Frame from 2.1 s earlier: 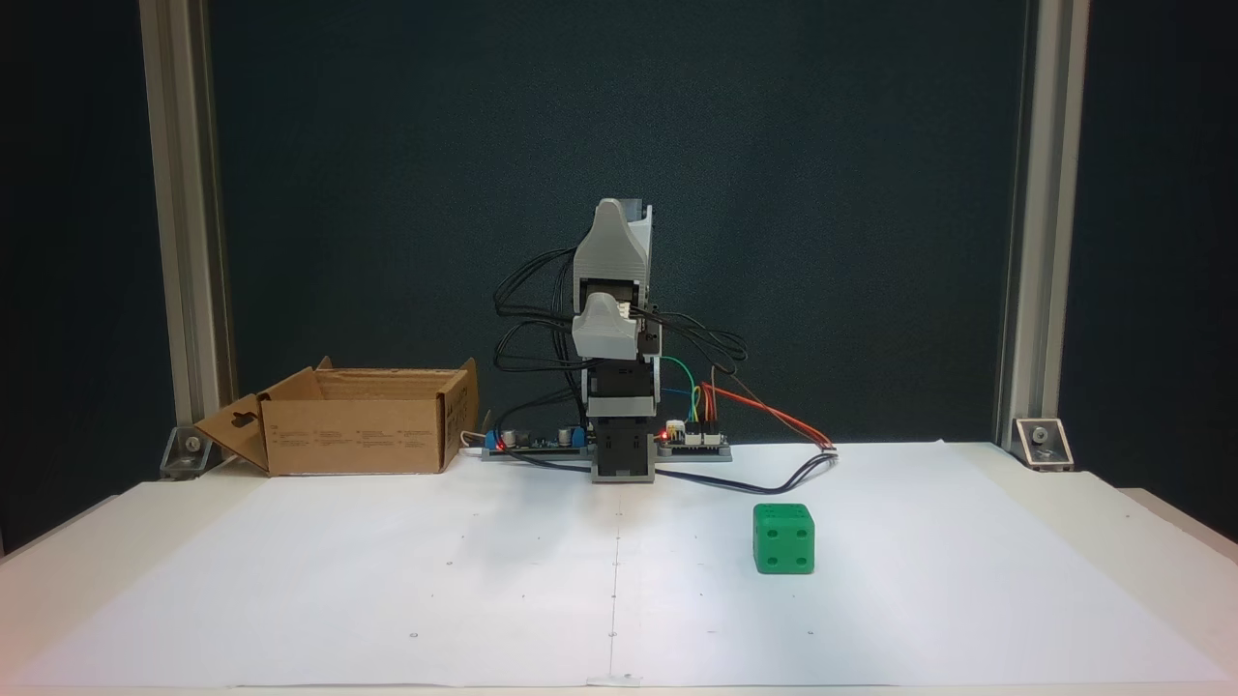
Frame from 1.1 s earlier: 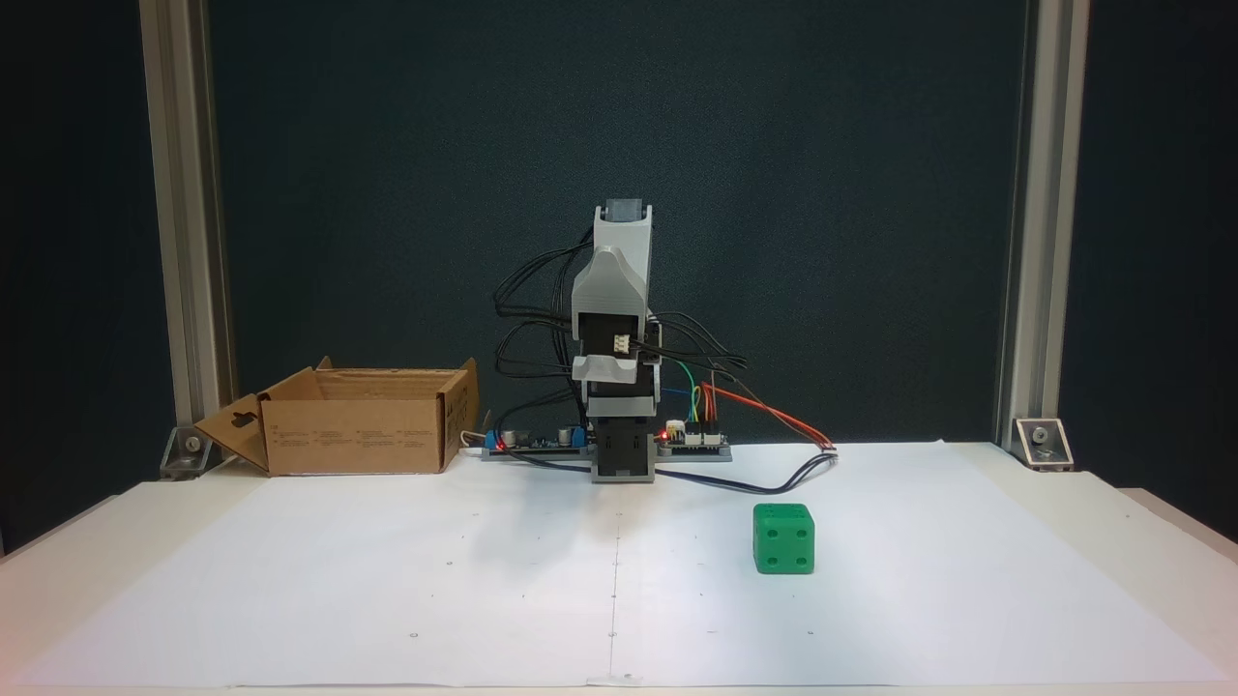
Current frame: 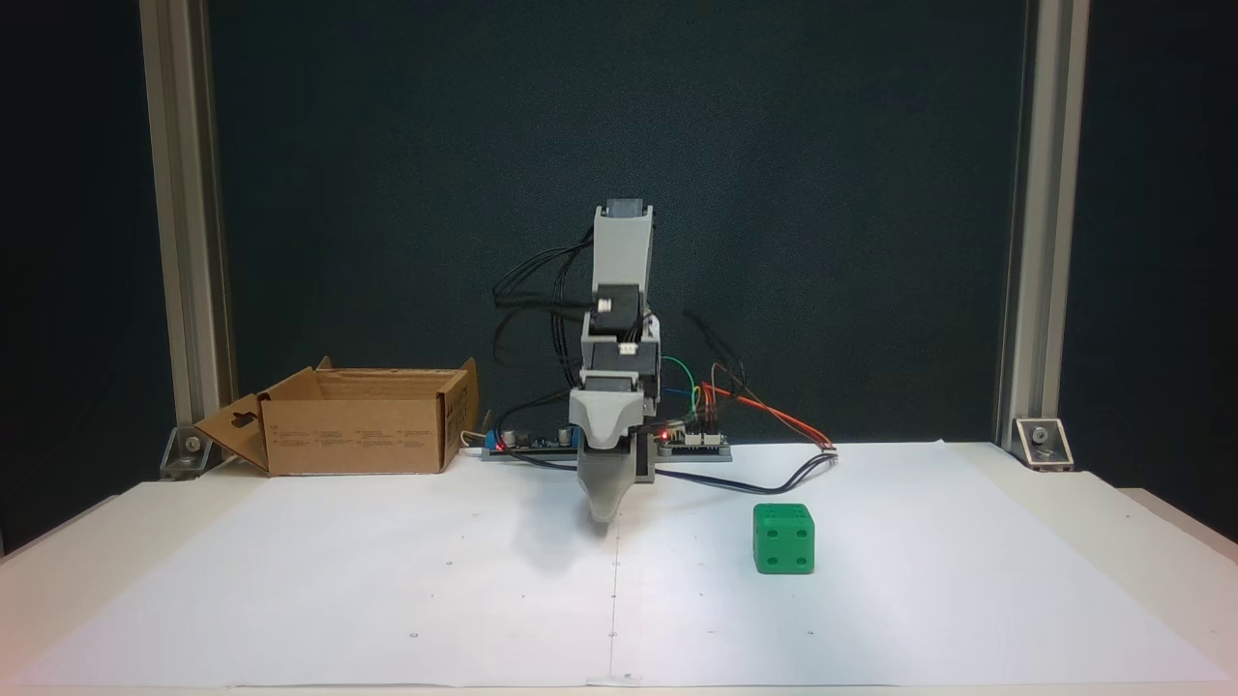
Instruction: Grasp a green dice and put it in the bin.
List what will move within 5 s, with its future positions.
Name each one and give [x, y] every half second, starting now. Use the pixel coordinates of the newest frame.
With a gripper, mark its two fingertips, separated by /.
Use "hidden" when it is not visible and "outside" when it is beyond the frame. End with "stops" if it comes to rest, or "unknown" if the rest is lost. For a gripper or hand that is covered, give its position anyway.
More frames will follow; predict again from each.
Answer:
gray robot gripper: [602, 443]/[602, 520] [618, 438]/[622, 472] [653, 400]/[661, 409] [713, 383]/[711, 390] [773, 384]/[762, 400] [802, 422]/[783, 424] [796, 442]/[780, 439] [790, 462]/[778, 453] [787, 497]/[777, 482] [784, 536]/[776, 515] [787, 563]/[778, 536]

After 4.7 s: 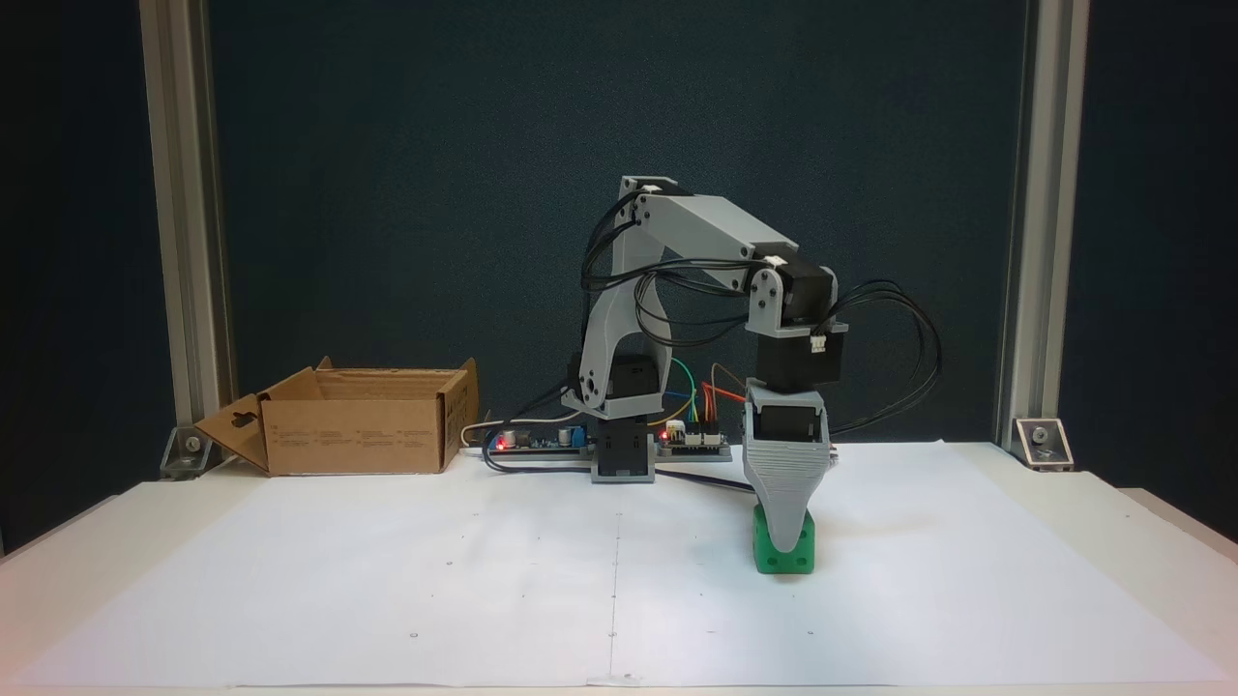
green dice: [783, 539] [783, 539] [781, 537] [663, 462] [545, 387] [441, 336] [385, 351] [360, 394] hidden hidden hidden
gray robot gripper: [783, 551]/[776, 528] [789, 570]/[780, 541] [770, 572]/[770, 543] [638, 488]/[663, 476] [507, 404]/[557, 408] [398, 344]/[461, 360] [350, 353]/[407, 369] [325, 394]/[387, 406] [319, 381]/[389, 400] [267, 286]/[337, 340] [462, 211]/[513, 313]

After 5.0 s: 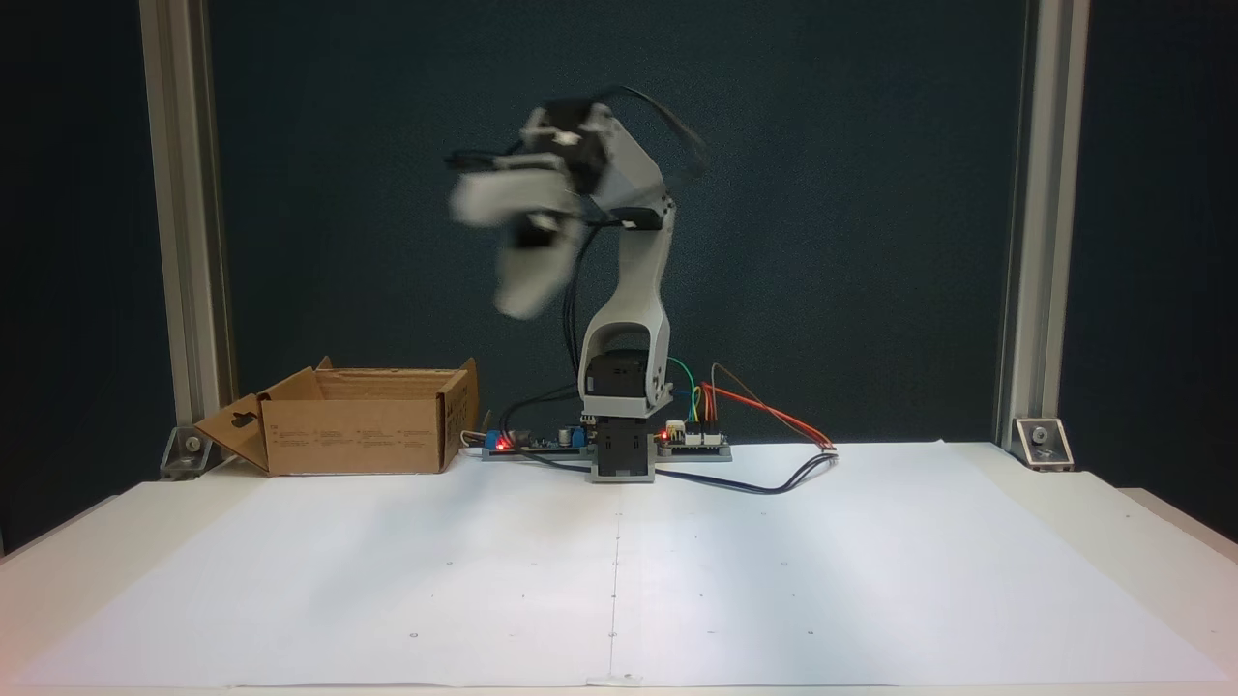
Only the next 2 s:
gray robot gripper: [462, 211]/[513, 313] [606, 342]/[613, 431] [607, 371]/[611, 478] [607, 313]/[609, 423] [606, 249]/[609, 362]

